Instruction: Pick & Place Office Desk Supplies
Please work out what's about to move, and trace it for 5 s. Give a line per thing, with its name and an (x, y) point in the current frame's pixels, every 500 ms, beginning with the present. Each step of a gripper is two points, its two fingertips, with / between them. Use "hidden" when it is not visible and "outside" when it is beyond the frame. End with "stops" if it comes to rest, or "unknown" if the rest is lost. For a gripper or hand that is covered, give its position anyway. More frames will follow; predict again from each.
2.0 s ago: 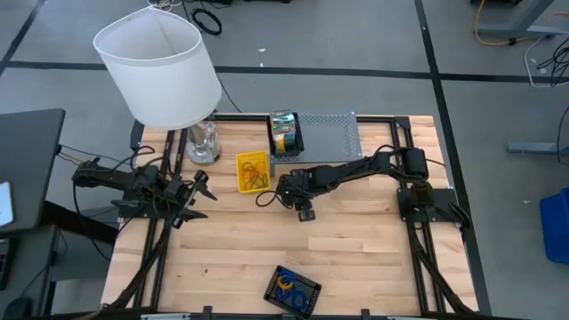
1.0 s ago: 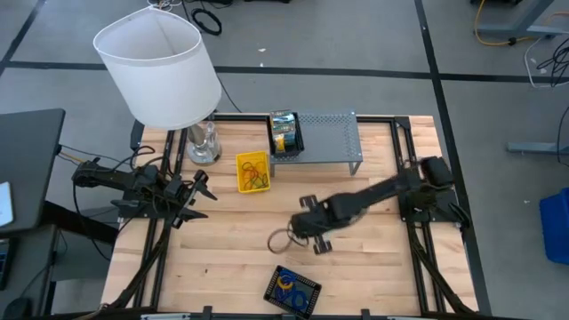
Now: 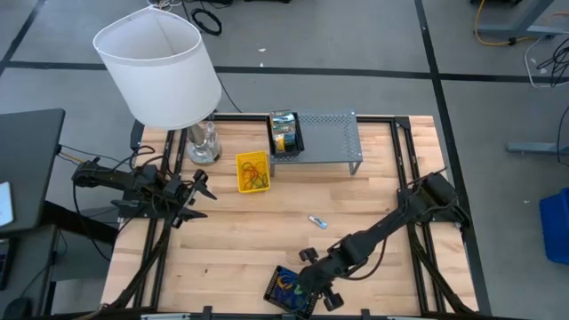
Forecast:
black mesh basket with colored rings: (293, 292) (293, 292) (293, 292) (293, 292) (293, 292) (289, 291) (285, 289) (287, 271) (290, 250) (296, 225) (303, 200)
robot's right gripper: (308, 290)/(308, 290) (311, 286)/(306, 278) (312, 284)/(305, 274) (328, 302)/(319, 294) (321, 297)/(312, 290) (316, 297)/(307, 291) (309, 295)/(304, 292) (306, 286)/(305, 286) (306, 262)/(306, 262) (309, 245)/(309, 245) (314, 223)/(314, 223)

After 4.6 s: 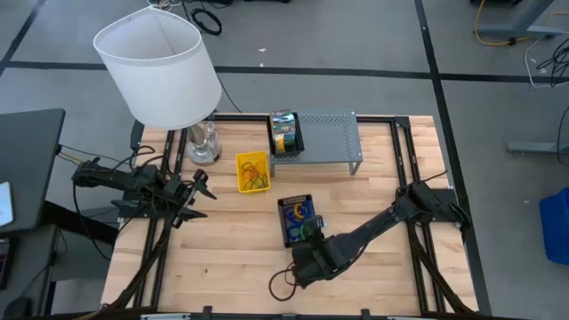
black mesh basket with colored rings: (298, 220) (305, 195) (312, 170) (314, 158) (316, 150) (316, 148) (318, 147) (319, 147) (320, 142) stops
robot's right gripper: (310, 241)/(310, 241) (315, 218)/(315, 218) (314, 195)/(314, 195) (316, 184)/(316, 184) (318, 175)/(318, 175) (318, 173)/(318, 173) (318, 171)/(319, 167) (318, 173)/(319, 164) (318, 163)/(320, 152) (317, 161)/(319, 151) (315, 166)/(318, 155)

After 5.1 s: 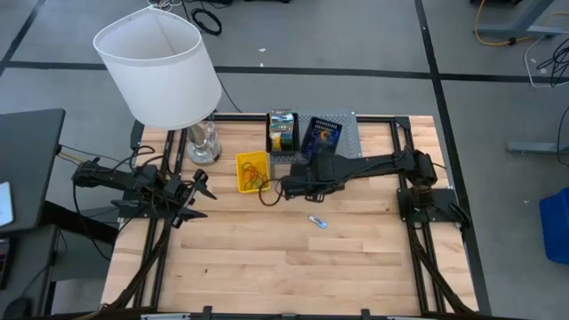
robot's right gripper: (315, 169)/(317, 159) (315, 176)/(316, 175) (316, 184)/(316, 184) (329, 182)/(329, 182) (327, 192)/(327, 192) (317, 178)/(317, 178) (322, 166)/(322, 166) (323, 157)/(323, 157) (329, 159)/(329, 159) (317, 139)/(317, 139) (327, 124)/(327, 124)

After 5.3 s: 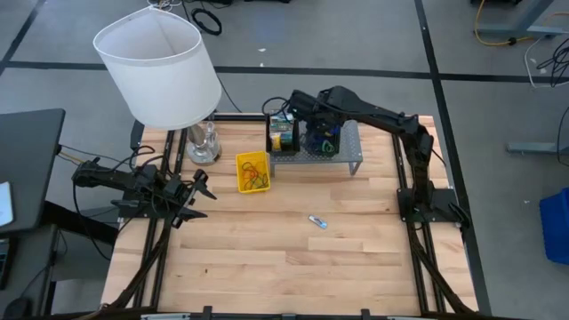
robot's right gripper: (315, 128)/(315, 128) (313, 128)/(313, 128) (310, 131)/(310, 131) (306, 135)/(306, 135) (311, 128)/(311, 128) (293, 159)/(293, 159) (270, 205)/(267, 197) (254, 198)/(250, 186) (254, 194)/(251, 183) (257, 195)/(254, 185) (260, 195)/(259, 195)

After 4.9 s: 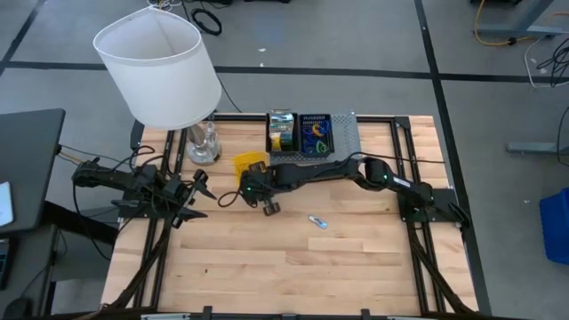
yellow basket with rubber bands: (252, 172) (260, 195) (285, 214) (309, 219) (319, 220) (315, 208) (309, 197) (297, 189) (276, 182) (256, 176) (250, 164)
robot's right gripper: (257, 192)/(257, 190) (269, 216)/(269, 216) (288, 235)/(288, 235) (310, 239)/(311, 238) (316, 245)/(316, 244) (311, 229)/(311, 228) (307, 213)/(307, 213) (302, 218)/(302, 217) (277, 218)/(277, 218) (262, 202)/(262, 201) (260, 184)/(260, 184)

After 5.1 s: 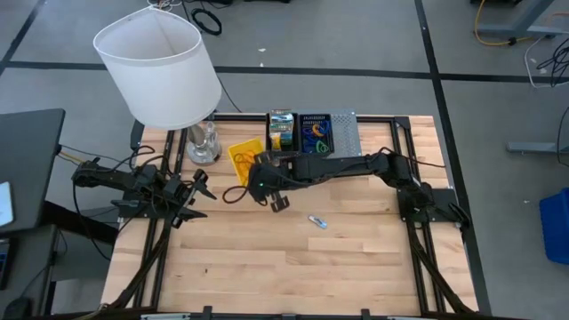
black mesh basket with colored rings: (316, 135) (319, 133) (321, 132) (324, 131) (328, 130) (331, 130) (335, 129) (339, 128) (342, 128) (346, 128) (349, 128)
yellow basket with rubber bands: (250, 162) (255, 160) (258, 158) (261, 155) (264, 154) (266, 153) (269, 152) (274, 150) (277, 148) (279, 147) (282, 147)
black basket with tape packs: (282, 133) (285, 132) (288, 131) (291, 130) (295, 129) (297, 129) (301, 128) (306, 127) (310, 126) (314, 126) (317, 126)
gray perforated metal shelf: (315, 140) (316, 140) (318, 138) (320, 138) (323, 137) (324, 137) (328, 136) (331, 135) (333, 135) stops
robot's right gripper: (260, 183)/(260, 183) (265, 179)/(265, 179) (265, 176)/(265, 176) (267, 173)/(267, 173) (269, 172)/(269, 171) (269, 172)/(269, 172) (273, 168)/(273, 168) (276, 168)/(276, 167) (278, 166)/(278, 166) (282, 165)/(282, 164) (283, 165)/(283, 164)

